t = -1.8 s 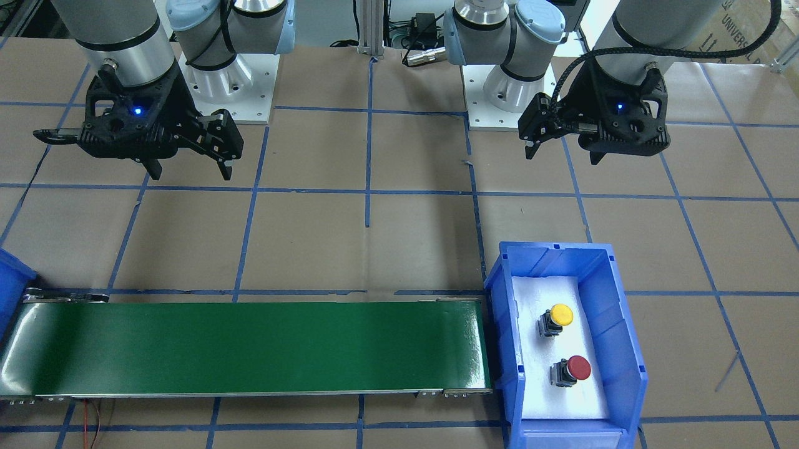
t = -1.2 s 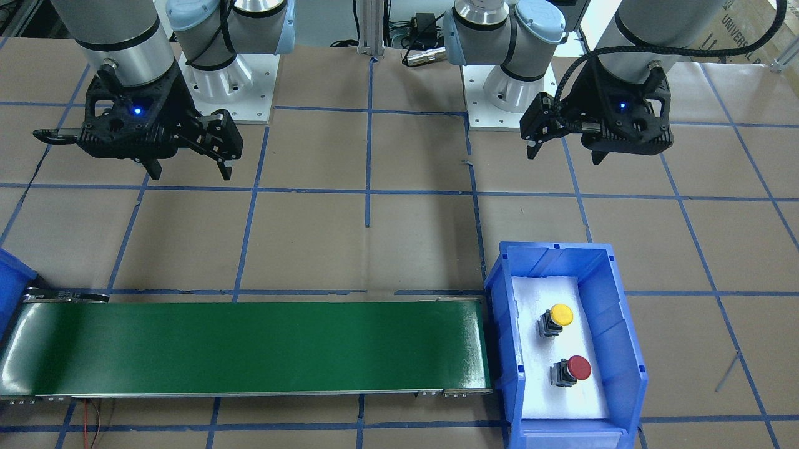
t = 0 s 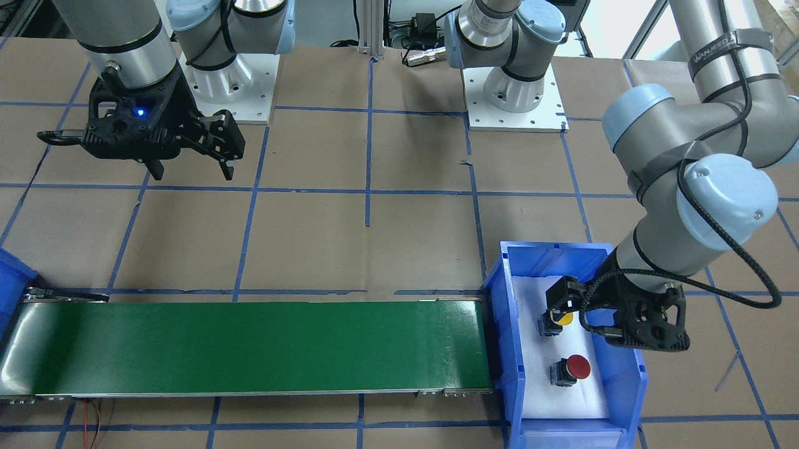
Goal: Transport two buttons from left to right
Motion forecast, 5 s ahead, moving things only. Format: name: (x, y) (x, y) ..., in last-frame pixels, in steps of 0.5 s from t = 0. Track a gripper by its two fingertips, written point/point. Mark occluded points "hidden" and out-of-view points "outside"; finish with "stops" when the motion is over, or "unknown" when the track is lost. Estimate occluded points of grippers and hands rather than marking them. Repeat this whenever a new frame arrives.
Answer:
red push button: (571, 370) (571, 370) (571, 370) (571, 370) (571, 370) (571, 370) (571, 370) (588, 347) (562, 338) (504, 341) (452, 344)
robot's left gripper: (613, 320)/(557, 315) (617, 358)/(562, 352) (614, 368)/(561, 363) (612, 374)/(559, 369) (608, 373)/(556, 368) (602, 372)/(554, 368) (584, 374)/(562, 373) (606, 356)/(581, 356) (572, 290)/(544, 290) (487, 305)/(461, 307) (465, 344)/(440, 345)

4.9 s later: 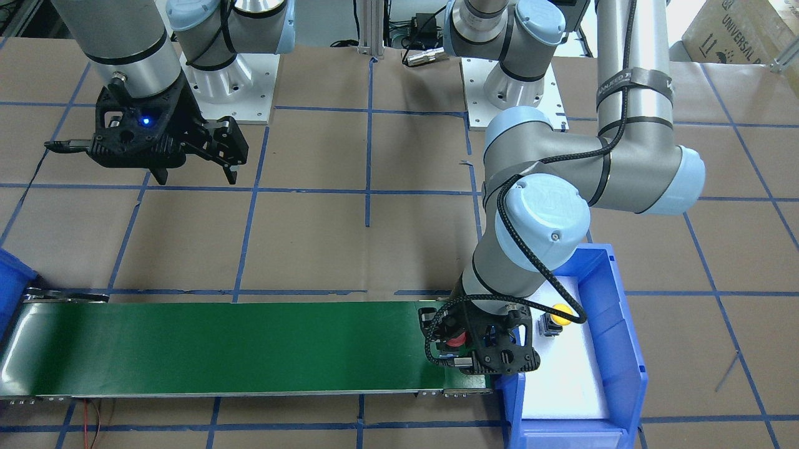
red push button: (452, 343) (450, 349) (449, 350) (446, 350) (442, 350) (438, 350) (431, 350) (423, 349) (416, 349) (407, 349) (397, 349)
robot's left gripper: (465, 341)/(441, 343) (463, 349)/(439, 350) (462, 350)/(438, 350) (461, 350)/(438, 351) (460, 349)/(437, 350) (478, 348)/(425, 351) (513, 352)/(455, 353) (589, 344)/(533, 345) (596, 327)/(544, 328) (590, 321)/(540, 322) (585, 318)/(536, 318)

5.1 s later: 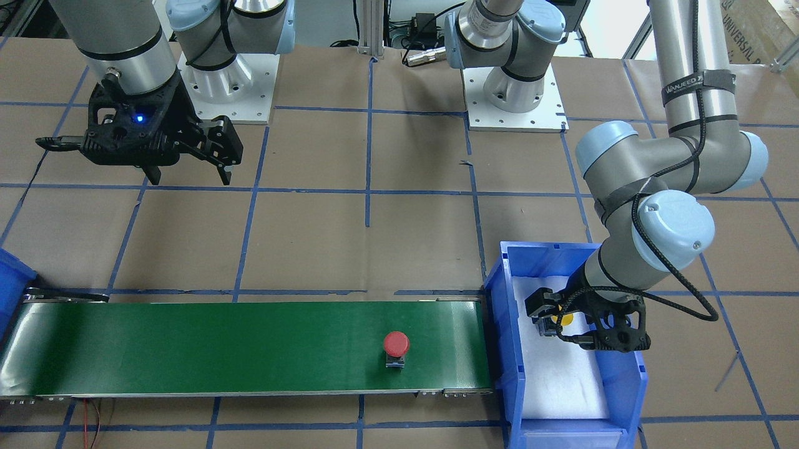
red push button: (396, 349) (387, 349) (378, 349) (370, 349) (363, 349) (355, 349) (348, 349) (340, 349) (329, 349) (321, 349) (313, 350)
yellow push button: (556, 319) (556, 319) (556, 319) (556, 319) (556, 319) (559, 321) (563, 319) (571, 293) (503, 280) (459, 315) (452, 336)
robot's left gripper: (585, 318)/(536, 318) (582, 317)/(534, 316) (583, 316)/(535, 314) (589, 315)/(541, 314) (590, 317)/(543, 316) (576, 320)/(552, 321) (588, 310)/(565, 311) (598, 270)/(572, 271) (519, 283)/(493, 284) (471, 318)/(446, 318) (470, 338)/(445, 339)
robot's right gripper: (226, 179)/(162, 179) (225, 180)/(161, 180) (223, 181)/(159, 181) (221, 181)/(157, 180) (219, 182)/(155, 181) (218, 181)/(154, 179) (219, 180)/(155, 179) (214, 180)/(150, 178) stops

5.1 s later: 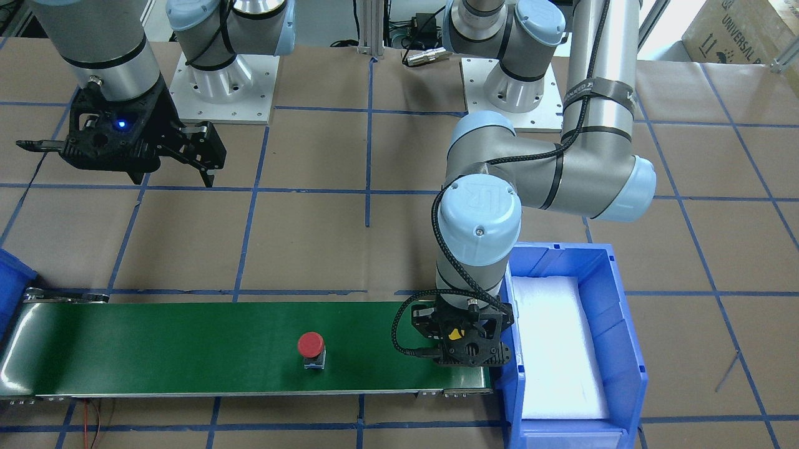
red push button: (312, 350) (303, 350) (294, 350) (286, 350) (278, 350) (269, 350) (260, 350) (252, 350) (243, 351) (235, 351) (228, 352)
yellow push button: (452, 339) (451, 342) (445, 344) (436, 344) (429, 344) (420, 345) (411, 345) (403, 345) (394, 345) (387, 345) (380, 345)
robot's left gripper: (471, 340)/(446, 341) (474, 342)/(446, 343) (493, 337)/(435, 338) (550, 285)/(487, 286) (614, 210)/(550, 213) (624, 171)/(558, 174) stops
robot's right gripper: (209, 182)/(145, 179) (210, 182)/(146, 179) (200, 182)/(136, 178) (196, 180)/(134, 173) (170, 178)/(101, 171) (83, 182)/(8, 176) (30, 174)/outside (37, 245)/outside (53, 278)/outside (53, 286)/outside (43, 295)/outside

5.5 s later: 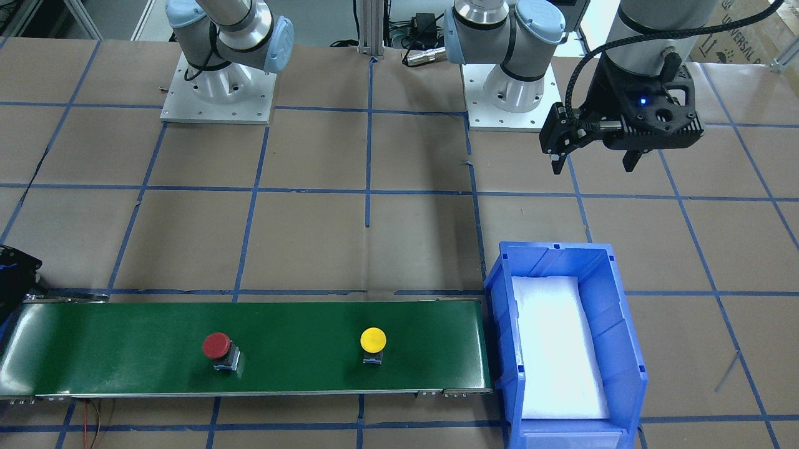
red push button: (221, 352) (213, 352) (203, 352) (191, 352) (183, 352) (174, 353) (168, 353) (158, 353) (148, 353) (138, 353) (130, 353)
yellow push button: (373, 345) (365, 345) (355, 345) (344, 345) (335, 346) (327, 347) (321, 347) (312, 347) (302, 347) (293, 347) (285, 347)
robot's right gripper: (43, 291)/(4, 348) (49, 294)/(14, 350) (51, 294)/(18, 350) (54, 293)/(22, 349) (56, 294)/(23, 350) (56, 294)/(24, 350) (57, 294)/(25, 350) (55, 297)/(25, 354) (56, 307)/(35, 364) (61, 312)/(43, 368) (64, 312)/(46, 368)

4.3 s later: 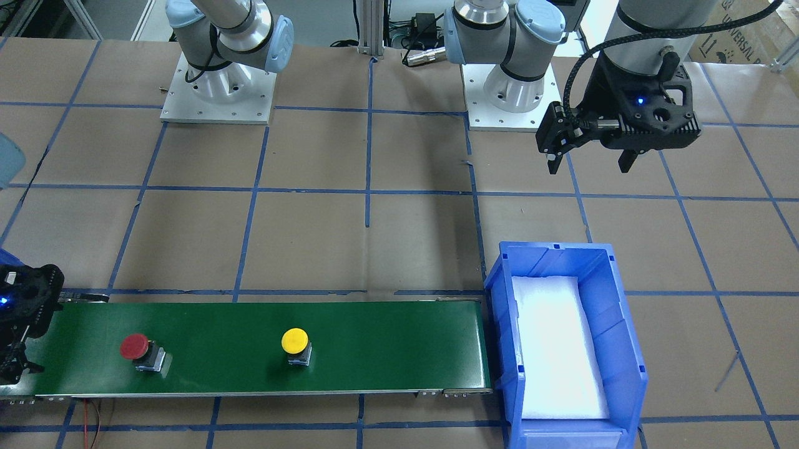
red push button: (142, 353) (134, 353) (125, 353) (115, 354) (106, 354) (97, 354) (88, 354) (81, 355) (73, 355) (65, 355) (54, 353)
yellow push button: (297, 347) (289, 347) (280, 347) (270, 348) (261, 348) (253, 348) (244, 348) (235, 348) (226, 348) (218, 348) (210, 348)
robot's right gripper: (58, 310)/(39, 366) (62, 312)/(44, 368) (68, 312)/(48, 368) (73, 312)/(53, 368) (79, 311)/(58, 368) (86, 313)/(64, 369) (91, 316)/(69, 372) (91, 327)/(69, 382) (91, 337)/(70, 391) (77, 334)/(58, 387) (67, 342)/(57, 370)

